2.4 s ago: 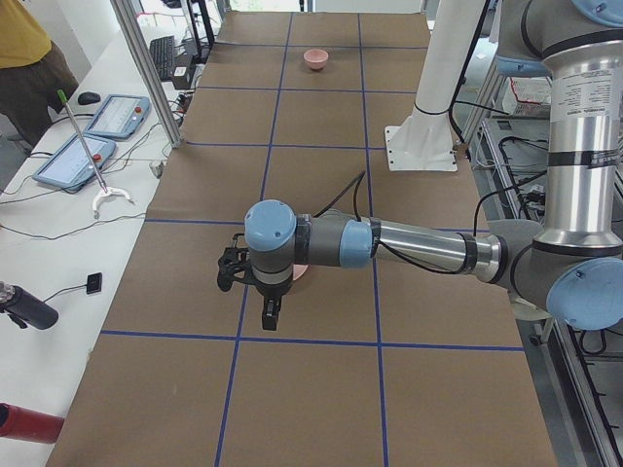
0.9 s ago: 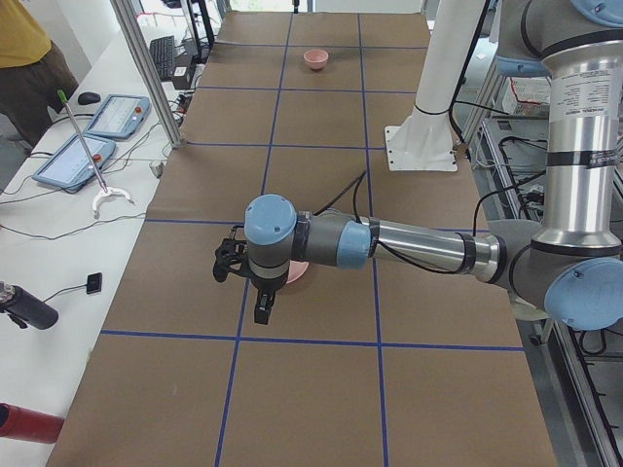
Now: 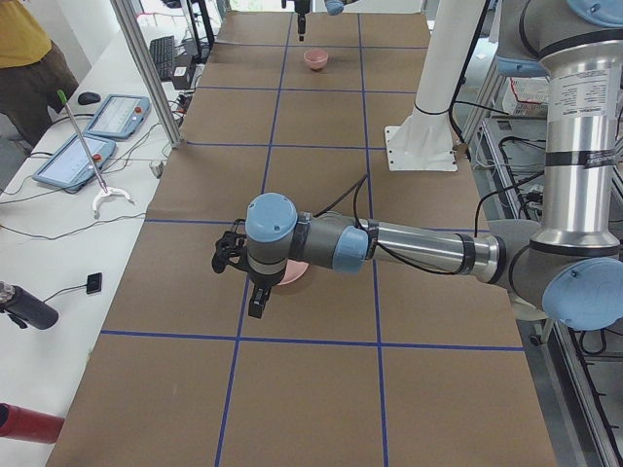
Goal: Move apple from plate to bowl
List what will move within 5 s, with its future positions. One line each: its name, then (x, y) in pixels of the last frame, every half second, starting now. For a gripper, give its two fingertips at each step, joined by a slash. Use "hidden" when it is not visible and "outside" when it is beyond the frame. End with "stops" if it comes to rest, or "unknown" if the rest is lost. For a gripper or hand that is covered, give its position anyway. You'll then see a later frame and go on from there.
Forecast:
pink bowl: (315, 59) (315, 59) (315, 59) (314, 59) (309, 59) (303, 67) (296, 89) (295, 107) (301, 119) (307, 131) (310, 137)
robot's right gripper: (302, 45)/(300, 38) (314, 53)/(312, 46) (318, 56)/(316, 51) (318, 58)/(317, 55) (314, 56)/(314, 56) (299, 59)/(299, 59) (294, 82)/(294, 82) (300, 111)/(301, 111) (312, 126)/(312, 126) stops

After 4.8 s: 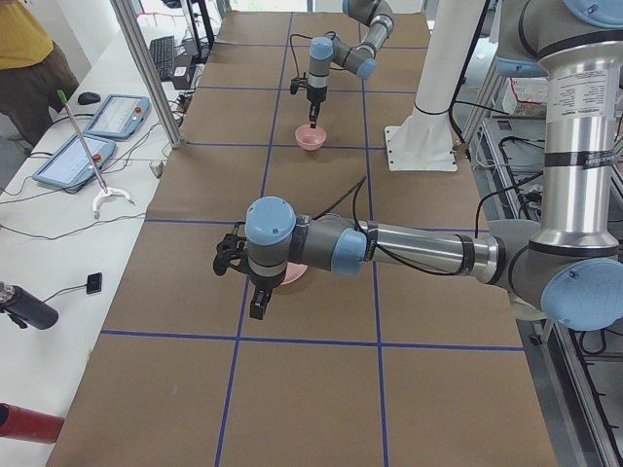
robot's left gripper: (260, 312)/(272, 279) (260, 312)/(272, 279) (260, 312)/(271, 278) (251, 289)/(264, 259) (249, 250)/(259, 223) (255, 232)/(263, 208) (256, 242)/(265, 220) (254, 256)/(264, 233) (259, 260)/(269, 238) (263, 261)/(273, 239) (265, 266)/(274, 244)
robot's right gripper: (314, 130)/(314, 129) (314, 131)/(314, 130) (306, 125)/(310, 117) (281, 90)/(284, 81) (275, 49)/(274, 40) (296, 20)/(292, 11) (305, 14)/(302, 5) stops

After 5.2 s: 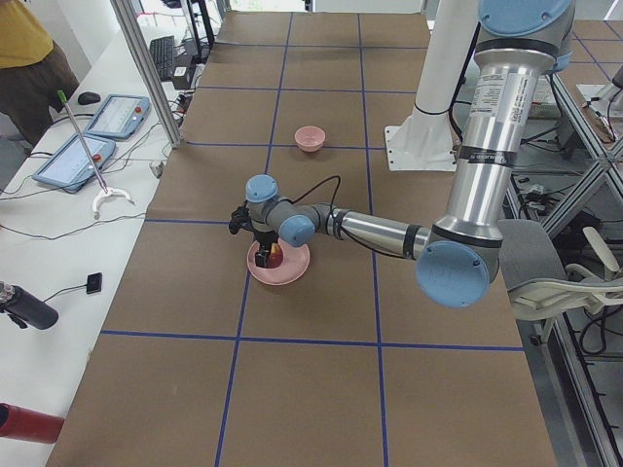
red apple: (272, 254) (272, 255) (273, 242) (274, 220) (286, 179) (302, 132) (306, 128) (308, 133) stops
robot's left gripper: (265, 267)/(274, 245) (266, 268)/(275, 246) (267, 265)/(275, 246) (270, 239)/(277, 221) (284, 181)/(287, 165) (304, 137)/(304, 123) (308, 134)/(308, 121) (308, 140)/(307, 127) stops

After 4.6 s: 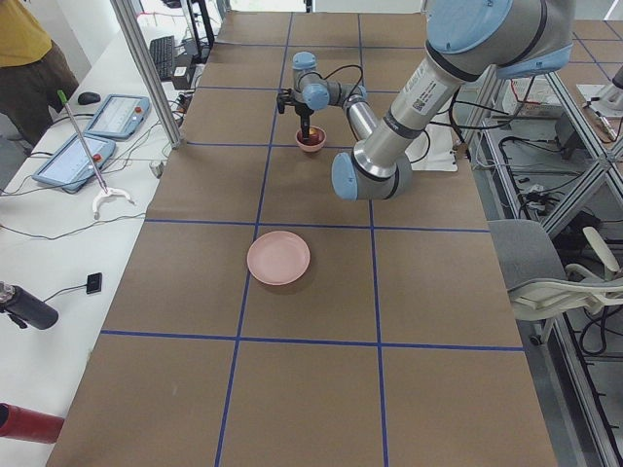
robot's left gripper: (305, 143)/(305, 129) (304, 141)/(304, 126) (298, 152)/(300, 136) (275, 184)/(281, 166) (250, 242)/(261, 220) (262, 303)/(266, 271) (272, 332)/(277, 295) (262, 330)/(271, 294) stops

